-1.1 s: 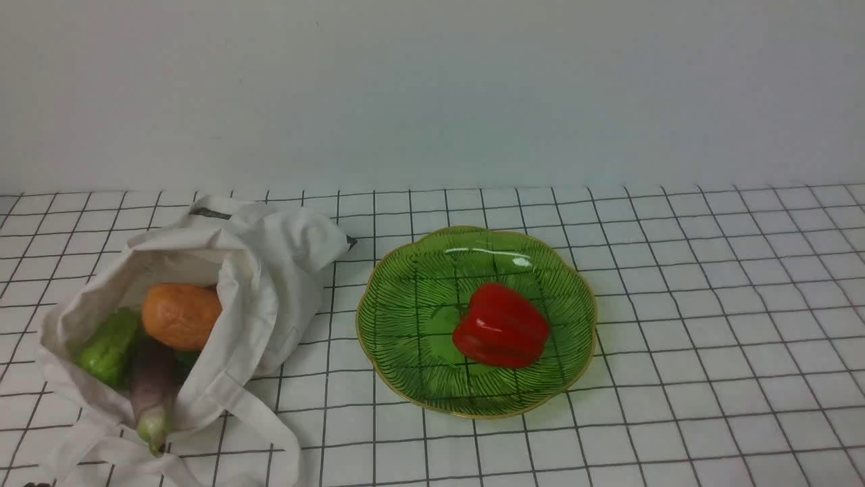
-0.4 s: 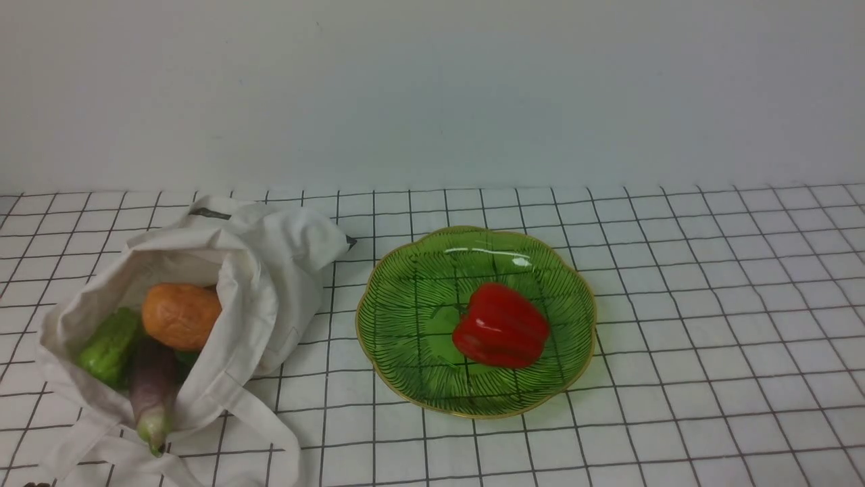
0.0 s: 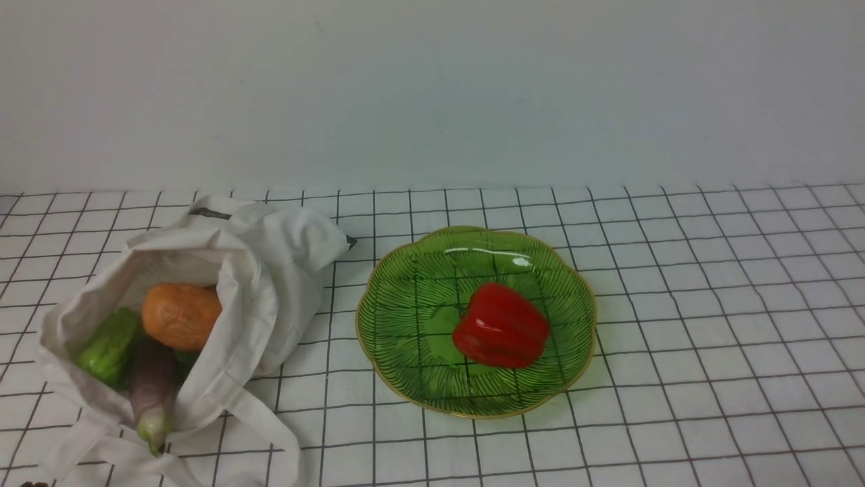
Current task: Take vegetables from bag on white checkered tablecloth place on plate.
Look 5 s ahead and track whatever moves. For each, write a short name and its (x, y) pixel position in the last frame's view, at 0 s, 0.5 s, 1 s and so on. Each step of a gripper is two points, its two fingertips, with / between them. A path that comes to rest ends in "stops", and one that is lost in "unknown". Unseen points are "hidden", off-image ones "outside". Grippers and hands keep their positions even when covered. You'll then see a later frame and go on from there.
purple eggplant: (153, 386) (153, 386) (153, 386) (153, 386) (153, 386) (150, 391) (138, 375) (134, 362) (326, 327) (425, 315) (421, 328)
orange-brown potato: (184, 317) (184, 317) (184, 317) (184, 317) (184, 317) (185, 314) (205, 291) (208, 305) stops
robot's left gripper: outside (9, 421)/(9, 421) outside (85, 384)/(85, 384) (134, 377)/(158, 377) (127, 401)/(188, 403) (125, 386)/(157, 386) (109, 374)/(145, 368) (283, 358)/(315, 358) (412, 339)/(439, 338) (400, 321)/(457, 326)

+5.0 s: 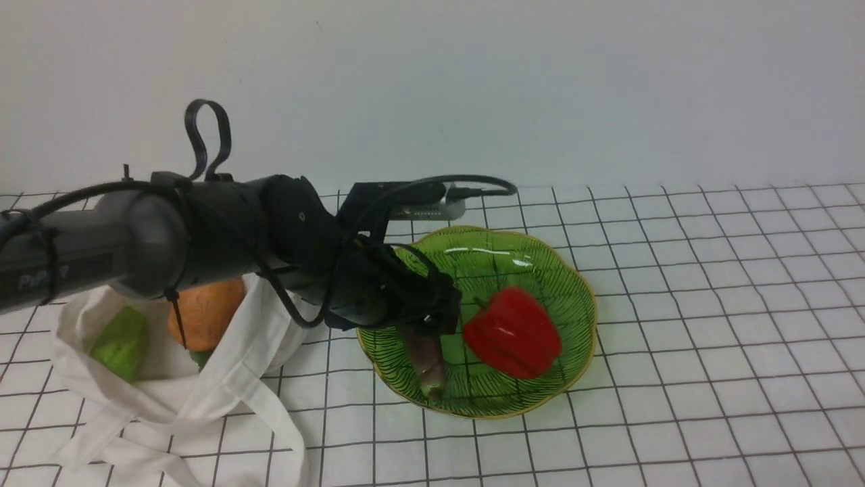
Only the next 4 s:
robot's left gripper: (395, 320)/(453, 325) (320, 234)/(321, 234) (67, 167)/(67, 167) outside outside outside stops

